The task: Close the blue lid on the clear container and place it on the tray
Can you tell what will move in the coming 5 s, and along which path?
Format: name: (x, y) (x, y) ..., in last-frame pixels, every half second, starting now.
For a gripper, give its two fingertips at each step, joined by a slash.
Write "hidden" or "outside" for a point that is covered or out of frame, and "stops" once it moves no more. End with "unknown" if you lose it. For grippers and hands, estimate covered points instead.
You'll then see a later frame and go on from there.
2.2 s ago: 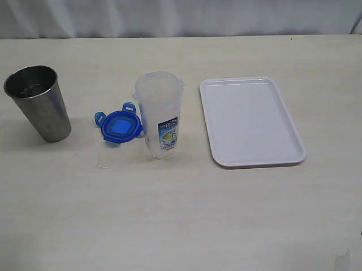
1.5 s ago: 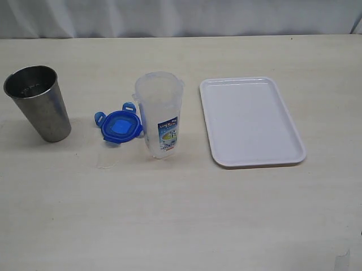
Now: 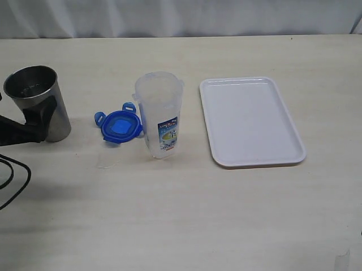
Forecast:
steel cup: (38, 104) (38, 104) (38, 104) (40, 104) (42, 99) (45, 89) (48, 79) (55, 60) (91, 35) (116, 32) (123, 38)
black robot gripper: (45, 132)/(2, 96) (56, 121)/(16, 93) (66, 110)/(30, 90) (72, 100)/(36, 87) (73, 92)/(38, 81) (76, 84)/(41, 73) (78, 76)/(44, 64) (86, 58)/(52, 45) (122, 35)/(88, 20) (146, 38)/(112, 19) (152, 44)/(117, 23)

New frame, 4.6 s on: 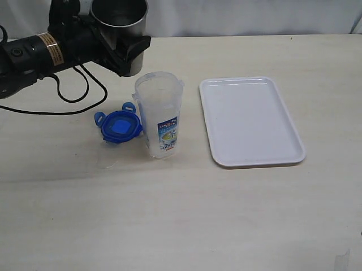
steel cup: (120, 32) (123, 39) (128, 47) (134, 50) (137, 47) (138, 45) (140, 44) stops
black robot gripper: (150, 40)/(115, 19) (152, 46)/(118, 24) (157, 56)/(124, 29) (160, 67)/(129, 30) (161, 68)/(133, 25) (161, 68)/(135, 20) (160, 71)/(140, 19) (161, 71)/(144, 17) (160, 71)/(147, 15) (157, 72)/(150, 13) (154, 70)/(149, 11)

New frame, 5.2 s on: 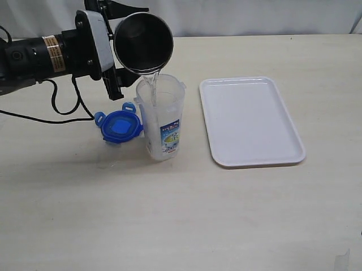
steel cup: (143, 42) (143, 44) (143, 42) (146, 43) (147, 42) (129, 20) (74, 18) (75, 25) (77, 32) (78, 38) (77, 39)
black robot gripper: (153, 69)/(149, 10) (152, 69)/(150, 10) (151, 67)/(149, 7) (154, 67)/(153, 7) (154, 67)/(153, 6) (156, 37)/(127, 1) (100, 14)/(69, 5) (100, 22)/(70, 13) (100, 30)/(71, 22) (100, 38)/(72, 30) (100, 39)/(72, 31)

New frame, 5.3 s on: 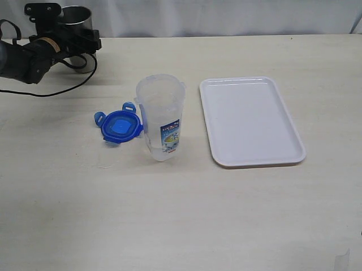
black robot gripper: (100, 40)/(71, 32) (99, 38)/(70, 31) (98, 37)/(69, 30) (103, 42)/(72, 32) (106, 43)/(69, 31) (100, 49)/(64, 35) (92, 52)/(57, 36) (76, 41)/(43, 25) (57, 6)/(25, 0) outside outside

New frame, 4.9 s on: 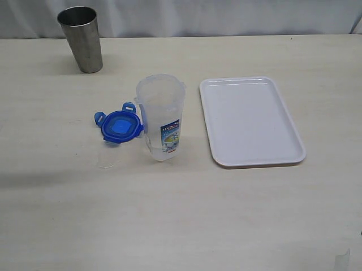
black robot gripper: outside outside (37, 3)/(8, 0) (64, 106)/(48, 107) (76, 110)/(61, 111) (96, 116)/(84, 117) (113, 121)/(102, 123) stops

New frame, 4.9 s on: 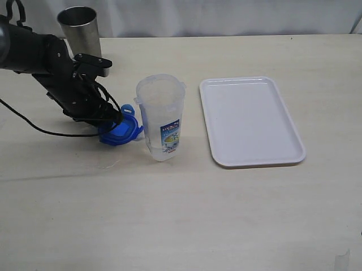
blue lid: (118, 128) (118, 128) (118, 128) (118, 128) (117, 128) (116, 118) (113, 86) (142, 56) (156, 47) (165, 51) hidden
black robot gripper: (114, 123)/(104, 125) (113, 119)/(103, 123) (114, 121)/(104, 125) (113, 121)/(106, 125) (115, 118)/(110, 121) (114, 104)/(110, 107) (115, 79)/(111, 83) (137, 54)/(133, 58) (150, 47)/(146, 51) (160, 52)/(156, 56) (160, 57)/(156, 61)

